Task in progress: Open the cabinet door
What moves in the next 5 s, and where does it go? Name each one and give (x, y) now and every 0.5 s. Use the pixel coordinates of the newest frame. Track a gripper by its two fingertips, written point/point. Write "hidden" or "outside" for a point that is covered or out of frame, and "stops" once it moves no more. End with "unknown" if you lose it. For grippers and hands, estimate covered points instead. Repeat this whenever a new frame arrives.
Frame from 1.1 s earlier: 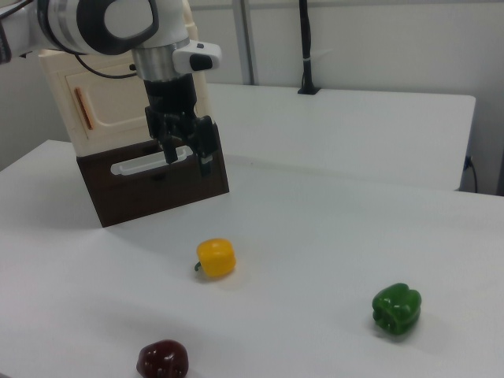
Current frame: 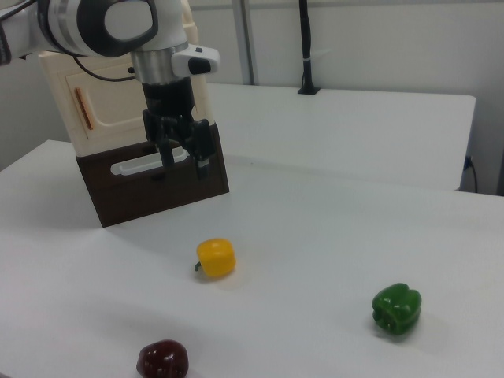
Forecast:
cream cabinet door with orange handle: (133, 95) (133, 95) (133, 95) (133, 95) (133, 95) (133, 95) (133, 95) (133, 96) (134, 97) (138, 100) (145, 104)
gripper: (203, 177)/(172, 166) (196, 180)/(164, 168) (190, 173)/(155, 158) (182, 148)/(142, 142) (135, 129)/(94, 129) (101, 115)/(66, 119) (100, 118)/(82, 121) (91, 118)/(85, 119) (91, 119)/(85, 121) (96, 129)/(90, 130) (121, 152)/(97, 154)

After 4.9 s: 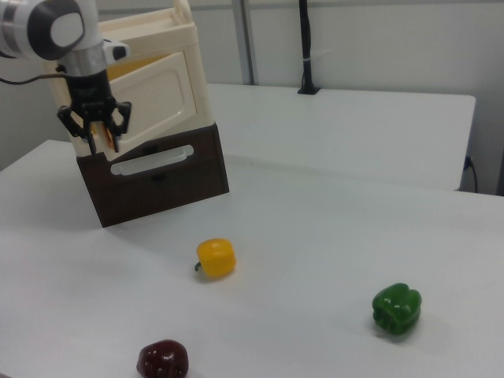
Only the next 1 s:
cream cabinet door with orange handle: (144, 104) (152, 106) (159, 108)
gripper: (115, 150)/(97, 152) (154, 166)/(110, 165) (188, 175)/(147, 167)

